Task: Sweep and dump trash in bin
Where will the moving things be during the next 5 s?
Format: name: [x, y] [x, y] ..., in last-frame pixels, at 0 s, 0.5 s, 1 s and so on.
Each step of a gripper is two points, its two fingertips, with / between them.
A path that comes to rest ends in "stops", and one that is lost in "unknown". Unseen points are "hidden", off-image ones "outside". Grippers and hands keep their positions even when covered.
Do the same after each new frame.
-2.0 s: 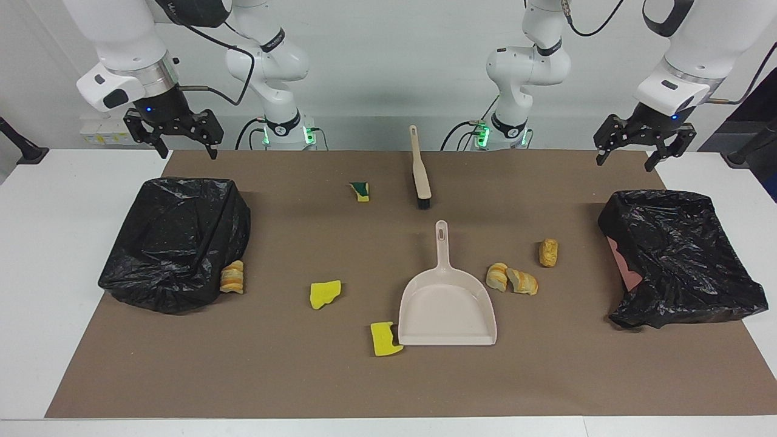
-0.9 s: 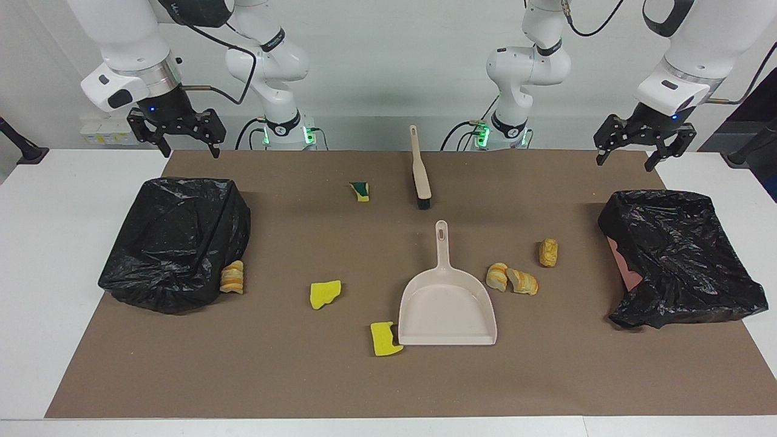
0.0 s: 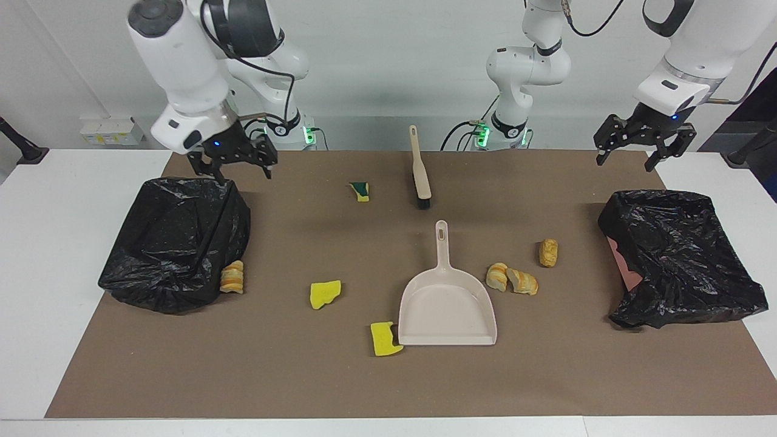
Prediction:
beige hand brush: [420, 170] [420, 170] [420, 170] [420, 170] [420, 170] hidden hidden [493, 193] [531, 203] [573, 219] [565, 234]
robot's left gripper: [602, 162]/[647, 167] [588, 160]/[633, 167] [506, 150]/[545, 157] [439, 150]/[472, 154] [405, 148]/[433, 149] [404, 150]/[429, 152] [414, 153]/[422, 154] [445, 156]/[453, 155] [522, 181]/[531, 179] [556, 202]/[564, 199] [545, 213]/[553, 211]
robot's right gripper: [225, 183]/[268, 177] [314, 214]/[353, 210] [364, 230]/[401, 228] [369, 245]/[407, 243] [390, 255]/[427, 251] [410, 247]/[445, 242] [415, 248]/[449, 244] [424, 248]/[448, 245] [427, 251]/[439, 250] [417, 249]/[428, 247] [404, 237]/[414, 232]

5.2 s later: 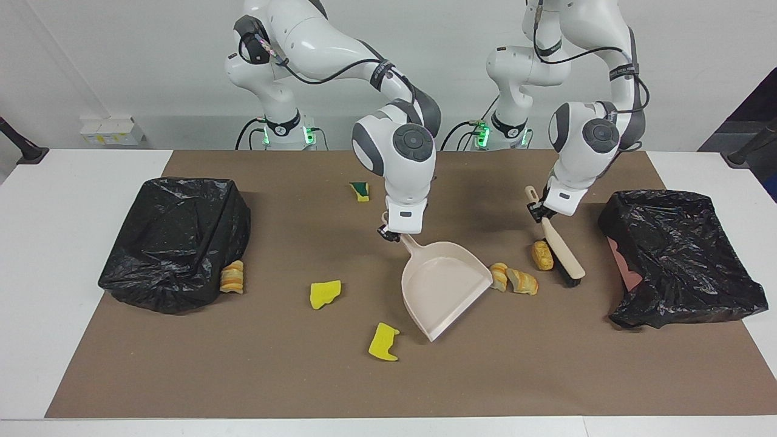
beige dustpan: [441, 283] [428, 266] [426, 260] [429, 259] [426, 263] [413, 266] [355, 255] [271, 236] [196, 220] [137, 206] [130, 205]
beige hand brush: [557, 240] [545, 250] [511, 251] [475, 242] [481, 232] [495, 222] [471, 206] [417, 181] [409, 178] [403, 176] [402, 175]
oval bread roll: [543, 255] [532, 260] [496, 257] [444, 241] [428, 241] [417, 244] [362, 232] [281, 213] [212, 198] [165, 191] [195, 210]
short croissant piece: [498, 276] [495, 270] [475, 268] [437, 265] [422, 268] [408, 270] [351, 260] [269, 243] [199, 228] [150, 218] [173, 232]
tapered croissant piece: [523, 282] [522, 284] [493, 287] [462, 285] [448, 288] [434, 290] [378, 280] [299, 256] [230, 241] [179, 233] [187, 246]
robot's left gripper: [538, 221]/[546, 218] [525, 231]/[533, 229] [500, 228]/[508, 228] [465, 218]/[473, 219] [484, 204]/[493, 205] [489, 196]/[498, 196] [461, 182]/[470, 182] [408, 162]/[416, 162] [395, 157]/[403, 156] [389, 165]/[408, 164] [425, 191]/[457, 193]
robot's right gripper: [397, 240]/[406, 233] [378, 245]/[382, 235] [378, 247]/[381, 237] [384, 248]/[386, 238] [384, 248]/[386, 238] [362, 249]/[365, 240] [300, 238]/[304, 227] [205, 224]/[210, 212] [118, 209]/[123, 197] [55, 187]/[61, 175] [67, 172]/[75, 161]

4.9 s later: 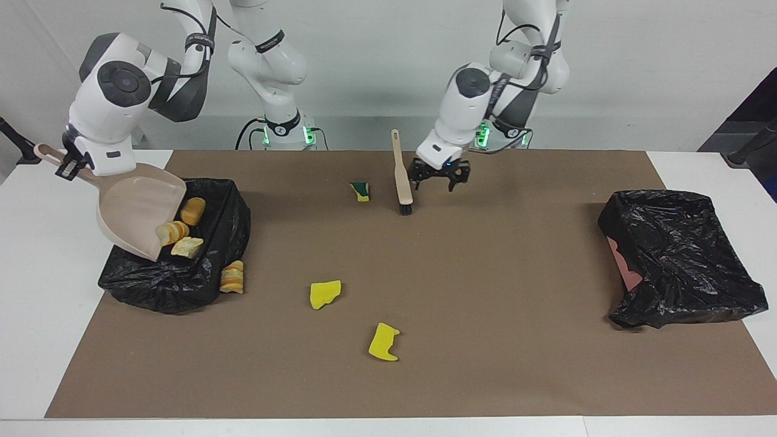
beige dustpan: [131, 205] [126, 203] [199, 226] [274, 251] [334, 264] [388, 270] [406, 279] stops
short croissant piece: [172, 232] [177, 232] [182, 230] stops
robot's left gripper: [414, 188]/[446, 189] [494, 186]/[532, 190] [575, 164]/[620, 170] [596, 160]/[642, 167] [598, 160]/[644, 167] [595, 159]/[641, 166] [594, 158]/[640, 165] [591, 157]/[636, 165] [574, 164]/[619, 173] [488, 205]/[529, 214] [418, 235]/[453, 243]
robot's right gripper: [67, 174]/[75, 164] [60, 165]/[69, 155] [138, 190]/[147, 181] [223, 204]/[234, 197] [311, 220]/[323, 216] [372, 218]/[383, 216] [395, 235]/[409, 234] [392, 211]/[424, 208] [394, 168]/[425, 167] [387, 153]/[416, 152] [385, 151]/[411, 148]

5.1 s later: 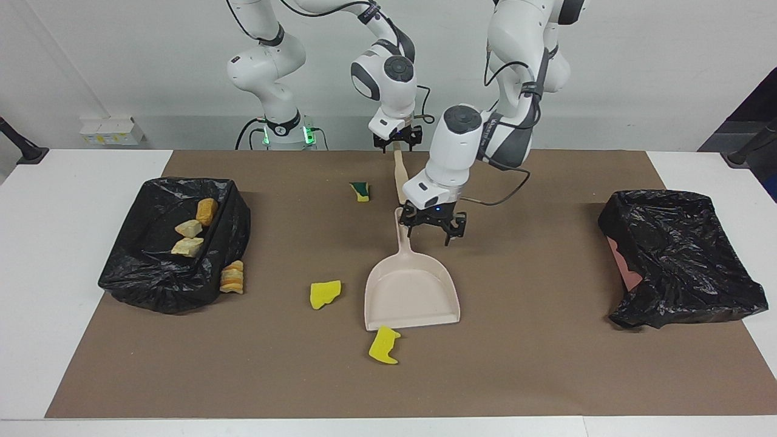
beige dustpan: [410, 283] [410, 283] [412, 283] [429, 284] [445, 282] [455, 276] [461, 268] stops
beige hand brush: [402, 175] [402, 175] [391, 174] [336, 192] [280, 214] [240, 239] [259, 249] [301, 252] [265, 256] [246, 262] [279, 264]
ridged bread chunk: [232, 277] [232, 277] [232, 277] [232, 277] [232, 277] [232, 277] [242, 279] [266, 277] [254, 279] [255, 279] [283, 279]
yellow sponge wedge: [324, 294] [324, 294] [324, 294] [324, 294] [324, 294] [324, 294] [324, 294] [324, 294] [324, 294] [324, 294] [344, 293]
robot's left gripper: [412, 236]/[447, 243] [392, 237]/[424, 243] [402, 246]/[415, 248] [417, 242]/[428, 245] [469, 242]/[480, 249] [488, 243]/[495, 252] [496, 242]/[501, 252] stops
robot's right gripper: [385, 151]/[410, 149] [390, 154]/[403, 153] [390, 154]/[398, 154] [354, 153]/[362, 155] [284, 186]/[293, 189] [246, 210]/[255, 213] [256, 221]/[265, 223] [303, 218]/[312, 219] [259, 222]/[269, 224] [247, 224]/[257, 226] [273, 235]/[282, 237]

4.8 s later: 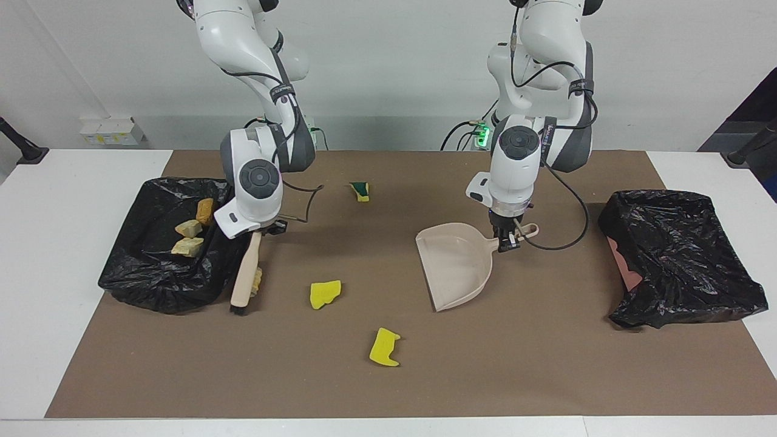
beige hand brush: [249, 266] [313, 262] [377, 259] [422, 241] [401, 240] [356, 274] [352, 312] [376, 317] [417, 270] [413, 237] [387, 221]
ridged bread chunk: [253, 280] [319, 278] [385, 276] [438, 260] [444, 253] [445, 254] [449, 259] [455, 266] [455, 265] [452, 255] [451, 244]
yellow sponge wedge: [324, 294] [367, 291] [409, 289] [433, 289] [446, 281] [448, 282] [455, 287] [467, 293] [476, 285] [480, 279] [471, 272]
L-shaped yellow sponge piece: [384, 347] [384, 347] [384, 347] [384, 347] [384, 347] [384, 347] [388, 344] [402, 334] [443, 283] [439, 258] [432, 244]
robot's right gripper: [254, 231]/[263, 233] [310, 239]/[319, 239] [371, 232]/[380, 231] [415, 214]/[423, 212] [398, 207]/[407, 206] [338, 237]/[348, 236] [334, 287]/[343, 284] [347, 290]/[355, 285] [387, 247]/[394, 242] [389, 206]/[397, 202] [375, 187]/[384, 186]

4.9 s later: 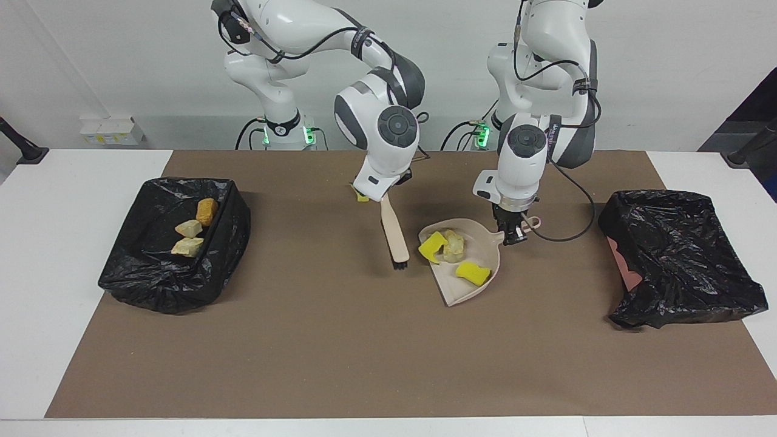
beige dustpan: [465, 256] [462, 247] [460, 242] [460, 242] [460, 242] [460, 243] [466, 244] [469, 247] [528, 256] [593, 250] [668, 237]
beige hand brush: [392, 226] [360, 196] [361, 164] [372, 173] [401, 200] [435, 221] [426, 214] [412, 195] [418, 184] stops
ridged bread chunk: [452, 245] [446, 236] [444, 230] [443, 229] [451, 229] [464, 228] [464, 231] [465, 233] [525, 238] [584, 232] [655, 216]
yellow sponge wedge: [474, 273] [461, 264] [457, 259] [456, 259] [458, 259] [469, 251] [463, 268] [468, 273] [537, 282] [611, 277] [692, 262]
L-shaped yellow sponge piece: [432, 246] [428, 235] [426, 229] [426, 228] [436, 231] [453, 232] [455, 238] [458, 243] [519, 250] [585, 245] [660, 230]
green and yellow sponge piece: [361, 191] [361, 191] [362, 192] [367, 202] [407, 228] [453, 247] [447, 258] [453, 263] [522, 270] [596, 265] [676, 249]
robot's left gripper: [501, 235]/[507, 244] [498, 234]/[501, 243] [496, 230]/[498, 240] [496, 230]/[498, 240] [496, 231]/[498, 241] [497, 232]/[499, 241] [501, 230]/[505, 239] [503, 230]/[507, 240] [554, 239]/[561, 248] [631, 223]/[641, 231] [705, 203]/[718, 210]
robot's right gripper: [376, 190]/[385, 188] [361, 163]/[369, 165] [372, 133]/[379, 137] [382, 148]/[389, 152] [400, 179]/[408, 180] [430, 192]/[439, 192] [418, 185]/[427, 184] [400, 164]/[408, 163] [408, 155]/[416, 155] stops

